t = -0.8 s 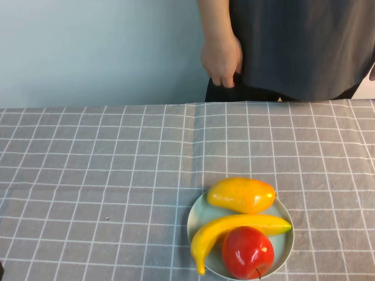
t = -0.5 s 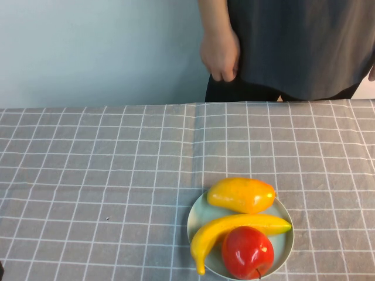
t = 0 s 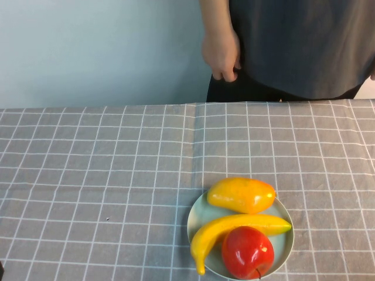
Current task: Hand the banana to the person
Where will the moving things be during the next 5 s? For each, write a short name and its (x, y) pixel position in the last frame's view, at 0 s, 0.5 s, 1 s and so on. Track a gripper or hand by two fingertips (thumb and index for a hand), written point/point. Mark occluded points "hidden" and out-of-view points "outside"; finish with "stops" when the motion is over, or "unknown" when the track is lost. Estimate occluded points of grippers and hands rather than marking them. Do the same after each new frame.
red apple: (248, 253) (248, 253) (248, 253) (248, 253) (248, 253) (248, 253) (248, 253) (248, 253) (250, 253) (253, 253) (258, 255)
human hand on the left: (238, 68)/(233, 80) (240, 69)/(233, 79) (244, 61)/(238, 70) (252, 75)/(245, 85) (249, 80)/(239, 93) (239, 69)/(226, 84) (240, 70)/(227, 85) (238, 67)/(225, 83) (240, 70)/(227, 85) (242, 73)/(229, 87) (241, 76)/(229, 90)
human hand on the right: (372, 78)/(374, 81) (371, 78)/(374, 81) (367, 79)/(374, 91) (364, 81)/(373, 98) (363, 81)/(373, 97) (360, 80)/(373, 95) (364, 77)/(374, 93) (363, 77)/(371, 95) (364, 78)/(371, 96) (364, 79)/(372, 97) (366, 81)/(373, 98)
robot's right gripper: outside outside outside outside outside (281, 190)/(281, 190) (240, 232)/(236, 205) (217, 239)/(209, 214) (219, 243)/(211, 219) (216, 242)/(208, 218) (217, 244)/(211, 227)

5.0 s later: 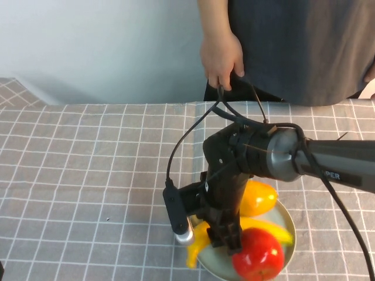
yellow banana: (234, 229) (246, 208) (311, 153) (267, 57) (246, 79) (224, 98) (219, 93) (221, 89) (221, 86) (219, 85) (217, 86)
red apple: (258, 255) (233, 246) (210, 227) (213, 236) (212, 234) (211, 230) (211, 231) (211, 233) stops
human hand on the left: (241, 76)/(229, 90) (239, 79)/(228, 93) (192, 109)/(207, 140) (192, 105)/(239, 153) (182, 96)/(222, 135) (176, 89)/(204, 120) (180, 84)/(199, 115) (180, 81)/(201, 112) (179, 78)/(200, 111) (176, 78)/(196, 111) (173, 79)/(194, 111)
robot's right gripper: (217, 244)/(211, 227) (223, 214)/(220, 196) (281, 153)/(283, 131) (235, 60)/(235, 36) (207, 92)/(205, 70) (209, 86)/(218, 43) (339, 139)/(340, 138) (352, 157)/(352, 157) outside outside outside

